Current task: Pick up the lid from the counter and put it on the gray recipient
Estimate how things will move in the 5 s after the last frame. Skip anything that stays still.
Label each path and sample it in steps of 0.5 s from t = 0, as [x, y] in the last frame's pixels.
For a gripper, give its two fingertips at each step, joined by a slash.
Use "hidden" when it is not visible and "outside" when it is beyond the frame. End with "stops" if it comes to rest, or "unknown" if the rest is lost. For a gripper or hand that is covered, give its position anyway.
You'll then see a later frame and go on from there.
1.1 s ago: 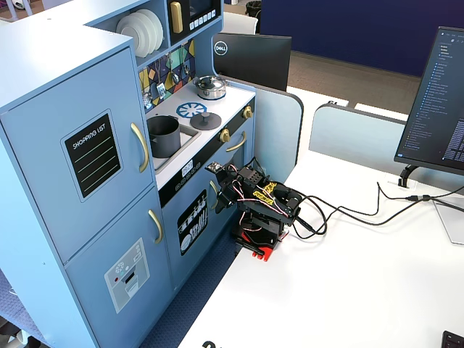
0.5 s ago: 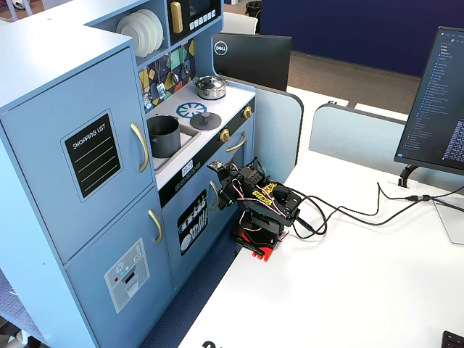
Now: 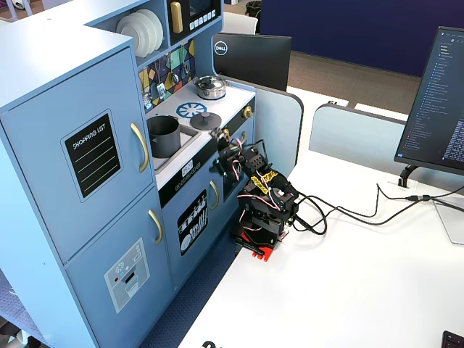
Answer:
gray round lid: [205, 120] [205, 120] [205, 120] [205, 120] [205, 119] [205, 117] [203, 111] [185, 107] [167, 114] [161, 121] [161, 123]
black robot gripper: [210, 171]/[213, 168] [212, 131]/[216, 129] [204, 127]/[208, 125] [200, 124]/[209, 120] [200, 119]/[208, 116] [200, 115]/[207, 112] [198, 107]/[204, 104] [181, 104]/[185, 101] [163, 111]/[167, 107] [156, 118]/[160, 113] [154, 122]/[159, 116]

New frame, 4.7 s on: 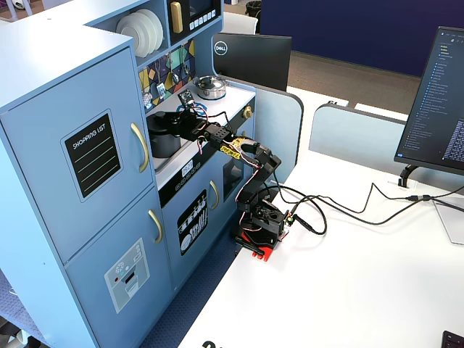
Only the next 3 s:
black robot gripper: [154, 120]/[159, 115] [153, 124]/[159, 117] [154, 125]/[162, 117] [171, 139]/[183, 127] [191, 165]/[202, 153] [210, 201]/[213, 194] [216, 213]/[218, 211]

